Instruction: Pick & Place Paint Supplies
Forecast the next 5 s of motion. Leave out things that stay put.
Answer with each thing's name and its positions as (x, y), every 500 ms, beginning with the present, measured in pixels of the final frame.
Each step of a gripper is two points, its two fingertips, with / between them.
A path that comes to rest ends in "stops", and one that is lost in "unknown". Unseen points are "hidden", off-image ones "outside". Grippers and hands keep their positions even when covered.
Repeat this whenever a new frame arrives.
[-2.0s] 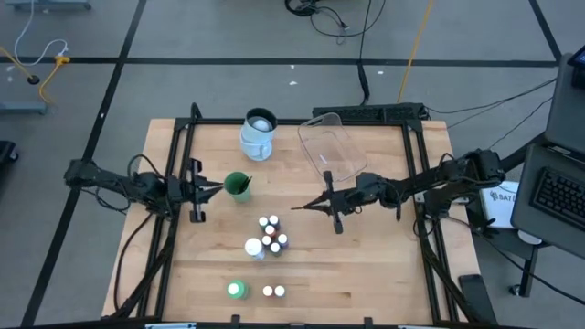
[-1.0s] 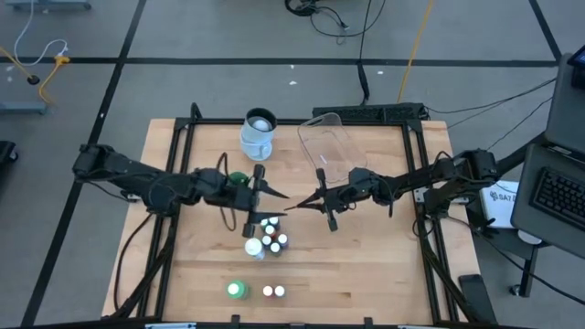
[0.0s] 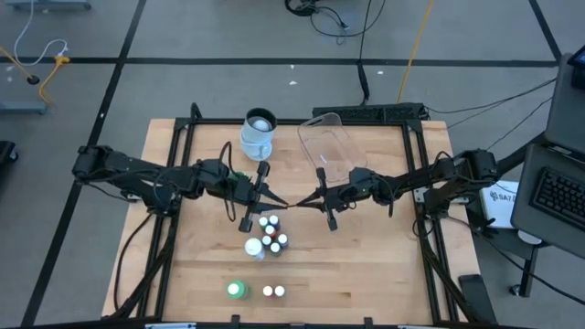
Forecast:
thin paintbrush: (292, 206) (292, 203) (292, 202) (260, 186) (242, 177) (235, 173) (238, 177) (239, 181) (243, 185) stops
robot's left gripper: (288, 204)/(287, 207) (292, 201)/(290, 208) (292, 204)/(292, 204) (265, 187)/(265, 187) (242, 177)/(242, 177) (238, 169)/(238, 169) (238, 173)/(238, 173) (238, 173)/(239, 177) (234, 164)/(237, 172) (223, 174)/(223, 175) (229, 183)/(229, 183)
robot's right gripper: (296, 203)/(296, 203) (295, 199)/(295, 199) (296, 199)/(296, 199) (298, 207)/(298, 201) (304, 227)/(303, 224) (309, 224)/(309, 222) (313, 225)/(312, 223) (312, 225)/(312, 223) (313, 225)/(312, 223) (313, 224)/(313, 222) (310, 215)/(309, 213)

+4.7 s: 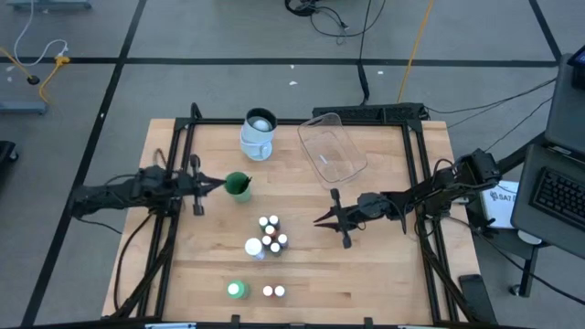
robot's right gripper: (312, 224)/(312, 222) (307, 203)/(307, 201) (333, 199)/(330, 188) (344, 187)/(341, 176) (352, 181)/(351, 173) (347, 180)/(347, 179) (341, 181)/(341, 180) (333, 180)/(333, 179) (329, 179)/(329, 178) (327, 174)/(327, 165) (308, 188)/(308, 175)

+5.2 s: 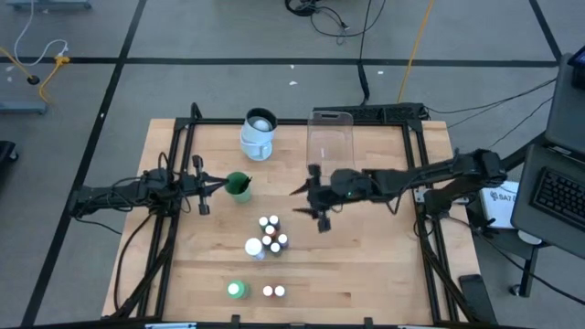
white paint bottle: (255, 249) (255, 249) (255, 249) (255, 249) (255, 249) (255, 248) (261, 231) (292, 173) (315, 132) (320, 123) (318, 124)
robot's right gripper: (292, 206)/(290, 192) (264, 237)/(258, 224) (255, 249)/(247, 234) (255, 252)/(248, 237) (253, 252)/(247, 238) (252, 249)/(248, 243) (256, 234)/(253, 226) (295, 163)/(295, 155) (310, 120)/(313, 114) (319, 111)/(322, 106) (314, 113)/(317, 108)

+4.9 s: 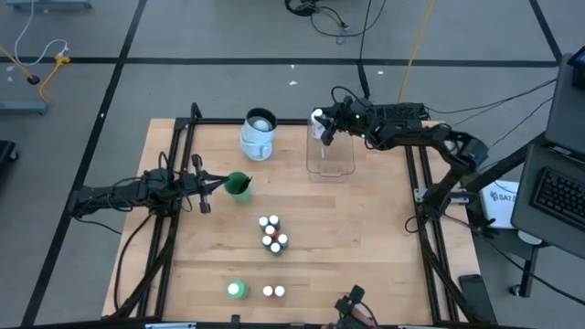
robot's left gripper: (229, 179)/(229, 180) (229, 178)/(229, 179) (229, 178)/(229, 180) (229, 178)/(229, 180) (229, 178)/(229, 180) (229, 179)/(229, 180) (227, 172)/(227, 173) (227, 171)/(227, 172) (229, 181)/(229, 182) (227, 196)/(227, 197) (223, 236)/(223, 236)
robot's right gripper: (315, 113)/(318, 108) (313, 112)/(317, 107) (315, 107)/(321, 99) (366, 137)/(368, 130) (373, 171)/(373, 171) (368, 175)/(368, 175) (366, 176)/(366, 176) (365, 186)/(365, 185) stops

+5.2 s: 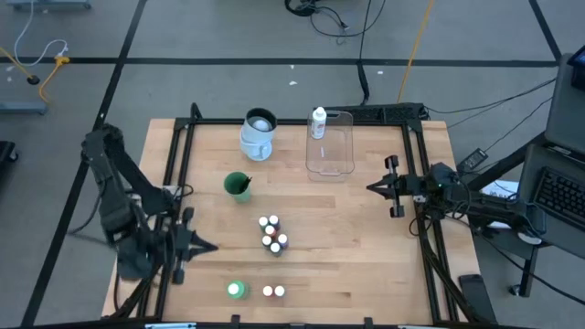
green paint bottle: (237, 290) (237, 290) (237, 290) (237, 290) (237, 290) (237, 290) (237, 290) (237, 290) (238, 290) (241, 285) (256, 260)
robot's left gripper: (219, 249)/(219, 250) (229, 270)/(230, 272) (225, 266)/(225, 277) (231, 270)/(229, 293) (236, 279)/(232, 302) (240, 277)/(236, 300) (242, 276)/(240, 299) (243, 279)/(240, 301) (243, 282)/(241, 297) (242, 286)/(241, 294) (252, 255)/(251, 264)

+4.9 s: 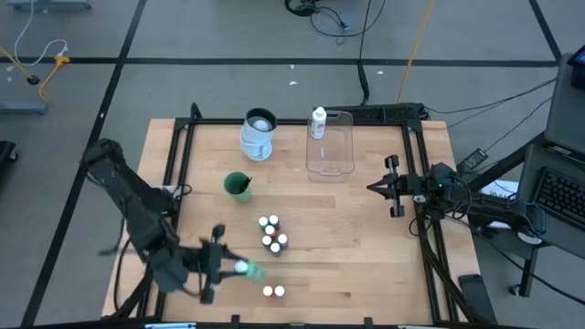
green paint bottle: (250, 271) (291, 190) (327, 140) (341, 120) (336, 112) (335, 117) (333, 120) (331, 123) stops
robot's left gripper: (249, 265)/(248, 274) (282, 178)/(283, 186) (327, 120)/(328, 127) (342, 100)/(345, 105) (335, 93)/(339, 98) (338, 102)/(341, 106) (335, 103)/(339, 108) (335, 105)/(338, 109) (334, 107)/(338, 112) (333, 106)/(339, 114) (315, 88)/(320, 100)

